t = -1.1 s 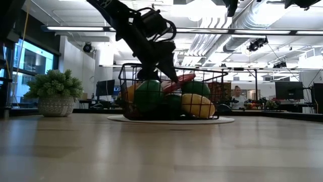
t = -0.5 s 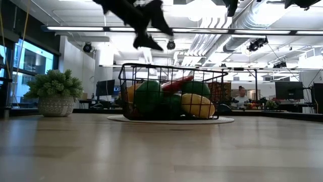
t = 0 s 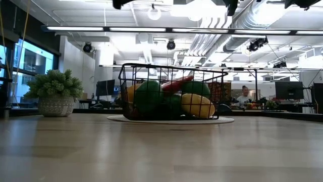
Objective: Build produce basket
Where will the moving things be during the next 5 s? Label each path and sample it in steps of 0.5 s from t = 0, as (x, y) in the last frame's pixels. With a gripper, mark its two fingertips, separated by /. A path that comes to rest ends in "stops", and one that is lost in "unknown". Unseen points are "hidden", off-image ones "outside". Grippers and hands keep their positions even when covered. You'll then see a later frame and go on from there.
robot's left gripper: outside outside outside outside outside outside (78, 8)/(78, 8) (83, 40)/(83, 40) stops
robot's right gripper: outside outside outside outside outside outside outside outside outside (253, 5)/(253, 6) (255, 15)/(255, 15)

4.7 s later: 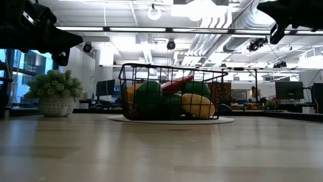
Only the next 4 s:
robot's right gripper: (258, 7)/(258, 7) (253, 25)/(253, 25) (251, 50)/(251, 50) stops

